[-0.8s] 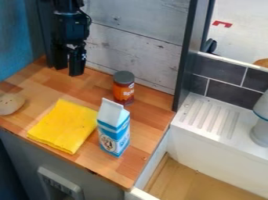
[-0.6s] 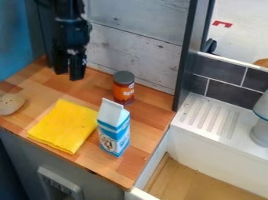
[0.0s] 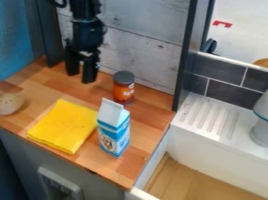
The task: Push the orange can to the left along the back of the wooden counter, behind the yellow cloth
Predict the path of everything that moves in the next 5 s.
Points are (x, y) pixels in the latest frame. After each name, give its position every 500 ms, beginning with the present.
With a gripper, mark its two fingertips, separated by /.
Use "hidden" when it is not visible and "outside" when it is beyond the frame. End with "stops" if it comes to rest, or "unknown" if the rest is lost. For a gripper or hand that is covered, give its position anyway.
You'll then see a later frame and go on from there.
orange can: (124, 88) (124, 88) (124, 88) (124, 88) (124, 88) (123, 87) (115, 86) (97, 82) (79, 79) (63, 76) (55, 76)
black robot gripper: (73, 75)/(89, 83) (102, 68)/(120, 78) (113, 75)/(131, 84) (123, 81)/(143, 89) (134, 88)/(155, 94) (133, 89)/(154, 97) (126, 90)/(149, 97) (108, 85)/(130, 92) (88, 79)/(110, 85) (71, 74)/(91, 80) (58, 71)/(78, 77)

